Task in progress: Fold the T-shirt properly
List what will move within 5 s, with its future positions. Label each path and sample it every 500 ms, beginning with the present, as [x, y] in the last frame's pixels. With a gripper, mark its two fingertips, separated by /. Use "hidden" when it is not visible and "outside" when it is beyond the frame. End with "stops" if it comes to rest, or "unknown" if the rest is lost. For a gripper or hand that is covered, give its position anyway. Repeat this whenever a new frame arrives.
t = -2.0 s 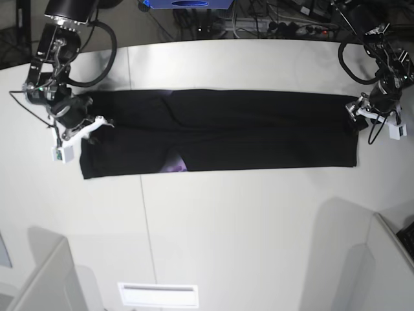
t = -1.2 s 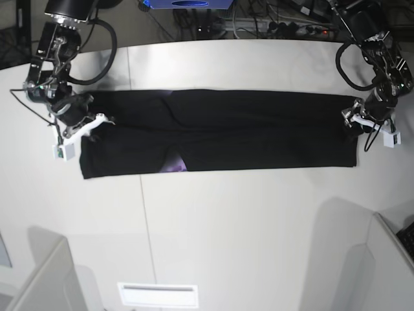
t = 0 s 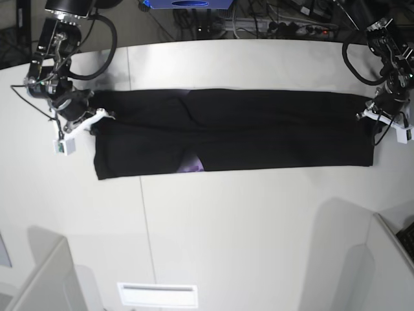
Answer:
black T-shirt with sun print: [232, 132] [226, 131] [213, 131] [203, 131] [197, 131] stops
robot's left gripper: [369, 136]/[367, 136] [344, 136]/[341, 136] [303, 134]/[301, 133] [267, 135]/[264, 135] [240, 143]/[237, 142] [233, 142]/[230, 142] [232, 143]/[230, 142] [234, 143]/[218, 140] [208, 152]/[183, 141] [339, 128]/[339, 128] [370, 117]/[370, 117]
robot's right gripper: [101, 138]/[100, 138] [101, 138]/[100, 138] [101, 136]/[101, 136] [101, 133]/[101, 133] [101, 132]/[100, 132] [100, 132]/[100, 132] [100, 133]/[100, 133] [100, 133]/[100, 133] [99, 134]/[99, 134] [109, 156]/[87, 152] [102, 153]/[85, 145]

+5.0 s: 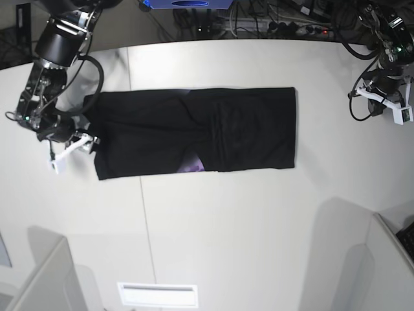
black T-shirt with sun print: [195, 131] [195, 131] [195, 130] [187, 131] [188, 133] [200, 132] [212, 132] [218, 131] [228, 131] [239, 130] [243, 130]
robot's left gripper: [370, 117]/[370, 117] [351, 122]/[351, 122] [318, 132]/[317, 132] [286, 142]/[286, 142] [277, 144]/[277, 144] [278, 139]/[278, 139] [284, 134]/[284, 134] [284, 134]/[284, 134] [307, 118]/[307, 118] [333, 96]/[333, 96] [333, 89]/[333, 89]
robot's right gripper: [102, 153]/[85, 145] [121, 148]/[105, 143] [115, 141]/[114, 140] [102, 151]/[100, 151] [128, 157]/[127, 157] [162, 153]/[160, 153] [194, 151]/[192, 152] [215, 154]/[213, 154] [250, 154]/[248, 155] [259, 159]/[257, 160] [268, 153]/[266, 154]

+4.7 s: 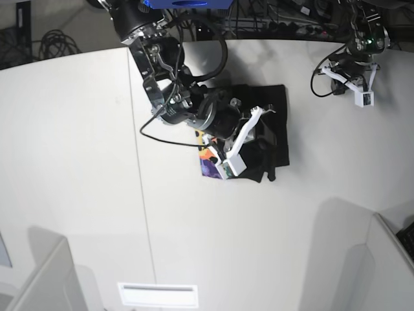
robot's left gripper: [333, 94]/[333, 94] [333, 86]/[333, 86] [333, 86]/[333, 86] [348, 89]/[348, 89] [347, 86]/[347, 86] [347, 86]/[347, 86] [347, 87]/[347, 87] [334, 103]/[334, 103] [326, 129]/[300, 135] [304, 133]/[281, 142] [289, 137]/[265, 144]
robot's right gripper: [271, 150]/[269, 151] [267, 156]/[265, 157] [265, 153]/[262, 153] [286, 143]/[265, 150] [234, 176]/[234, 176] [256, 156]/[256, 156] [296, 153]/[296, 153] [228, 175]/[228, 175] [173, 164]/[173, 164] [166, 157]/[166, 157] [168, 158]/[168, 158]

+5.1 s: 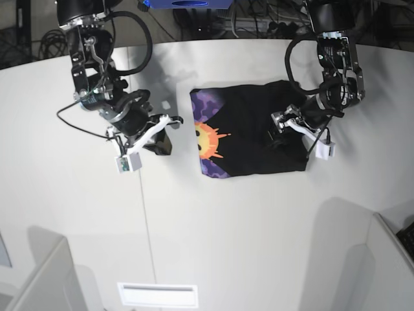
black T-shirt with sun print: [248, 130] [248, 126] [246, 127] [233, 125] [221, 123] [216, 124] [211, 125] [209, 127] stops
robot's left gripper: [287, 138]/[263, 145] [275, 133]/[268, 136] [268, 134]/[264, 134] [244, 144]/[240, 141] [231, 147]/[229, 142] [210, 149]/[210, 143] [202, 148]/[203, 143] [200, 147]/[200, 142] [198, 190]/[197, 152] [216, 214]/[210, 202] [260, 175]/[260, 175]
robot's right gripper: [168, 158]/[167, 158] [147, 162]/[147, 162] [117, 155]/[117, 155] [87, 144]/[87, 144] [75, 127]/[75, 127] [71, 104]/[71, 104] [73, 101]/[73, 101] [74, 102]/[74, 102] [74, 104]/[74, 104] [80, 109]/[80, 109] [78, 100]/[78, 100]

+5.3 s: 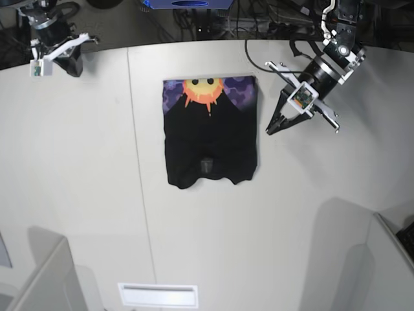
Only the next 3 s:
robot's left gripper: [271, 135]/[271, 135] [283, 80]/[283, 80] [287, 23]/[287, 23] outside outside outside [267, 8]/[267, 8]
robot's right gripper: [75, 80]/[75, 80] [79, 28]/[79, 28] outside outside outside [145, 4]/[145, 4] [151, 11]/[151, 11]

